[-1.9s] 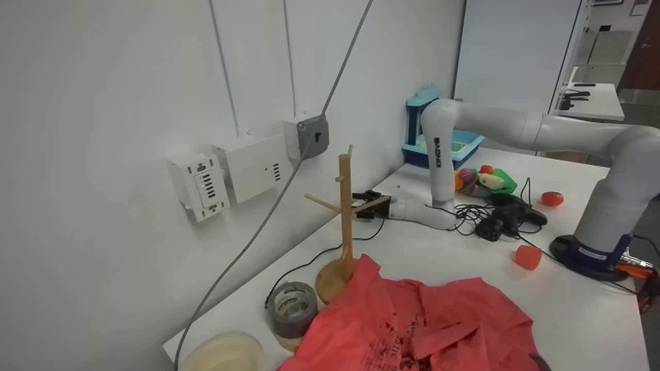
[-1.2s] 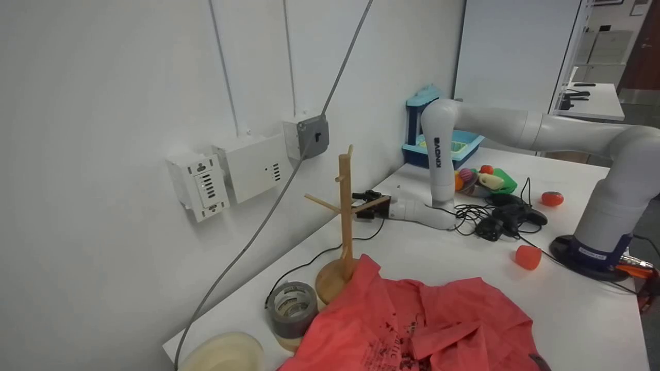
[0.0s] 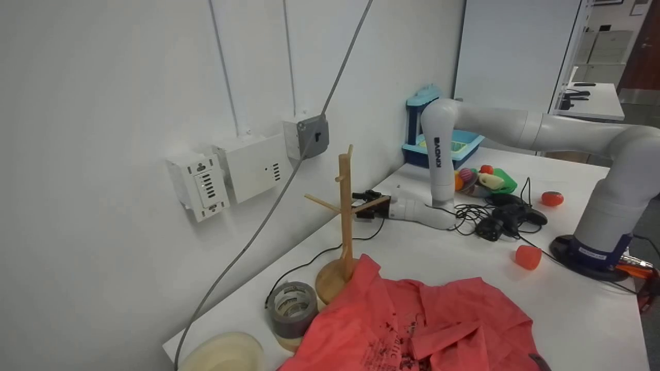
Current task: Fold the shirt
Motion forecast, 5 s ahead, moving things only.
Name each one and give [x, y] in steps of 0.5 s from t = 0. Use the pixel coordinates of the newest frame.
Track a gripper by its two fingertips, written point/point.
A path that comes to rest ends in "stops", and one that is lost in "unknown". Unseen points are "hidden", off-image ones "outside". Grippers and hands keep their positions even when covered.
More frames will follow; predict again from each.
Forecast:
gripper: outside [607, 189]/[564, 219] [605, 195]/[561, 225] [528, 222]/[479, 238] [474, 229]/[430, 236] [464, 222]/[421, 228] [465, 226]/[421, 231] [447, 247]/[406, 248] [419, 253]/[382, 251] [418, 255]/[381, 254] [422, 265]/[386, 264]

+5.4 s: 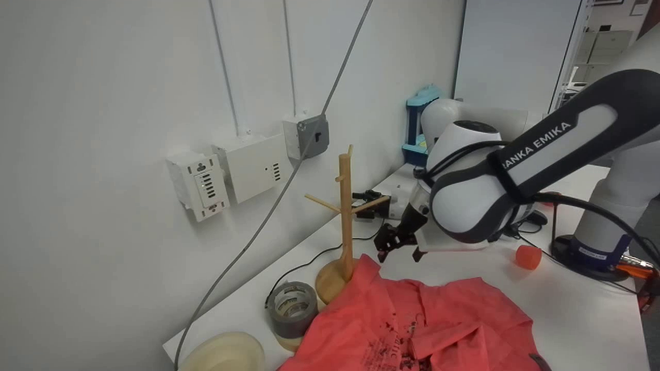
gripper: [414, 259]/[383, 260] [405, 249]/[377, 252] [398, 256]/[371, 260] [391, 256]/[366, 261] [378, 258]/[367, 260] [373, 261]/[370, 261] [381, 261]/[363, 266] [376, 264]/[364, 267] [369, 264]/[368, 264] [364, 256]/[363, 257] [392, 269]/[391, 269]

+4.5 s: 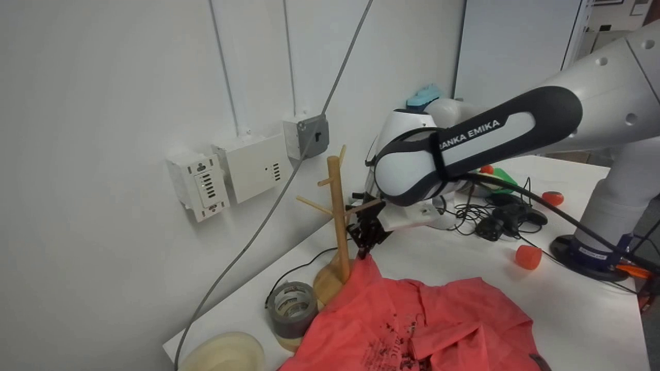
red shirt: [415, 332] [419, 332] [432, 329] [436, 328] [441, 328] [442, 330] stops
gripper: [365, 256]/[364, 256] [394, 270]/[393, 270] [434, 269]/[432, 269] [464, 256]/[463, 257] [483, 263]/[482, 264] [501, 268]/[500, 268] [521, 258]/[499, 264] [522, 249]/[480, 261] [467, 264]/[430, 276] [425, 265]/[396, 284] [418, 266]/[391, 287]

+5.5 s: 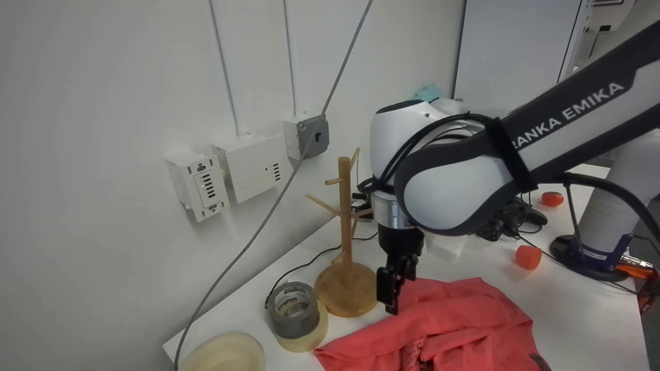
gripper: [410, 279]/[394, 310] [374, 282]/[371, 318] [368, 285]/[366, 322] [362, 317]/[364, 360] [351, 321]/[356, 366] [346, 303]/[348, 345] [348, 302]/[350, 344] [361, 307]/[368, 354] [370, 317]/[381, 368] [369, 350]/outside [352, 341]/outside

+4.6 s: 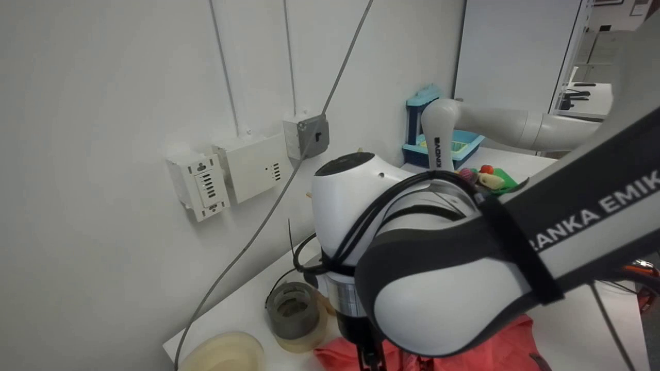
red shirt: [442, 333] [442, 333] [442, 333] [442, 333] [442, 333] [443, 334] [452, 335] [459, 334] [464, 333] stops
gripper: [369, 353]/outside [347, 336]/outside [335, 331]/outside [333, 333]/outside [328, 344]/[329, 361] [332, 351]/[333, 353] [367, 369]/outside outside outside outside outside

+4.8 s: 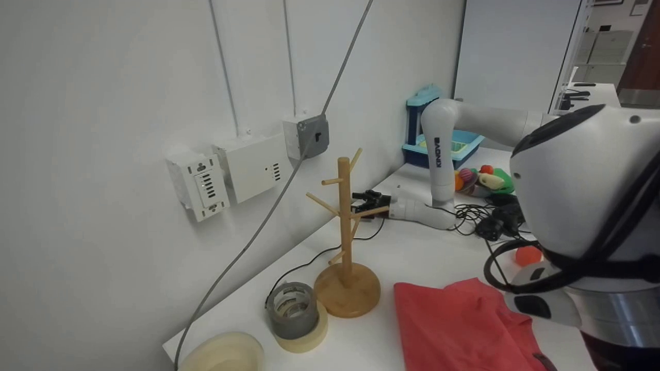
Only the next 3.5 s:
gripper: outside outside outside [563, 356]/outside [538, 318]/outside [531, 311]/outside stops

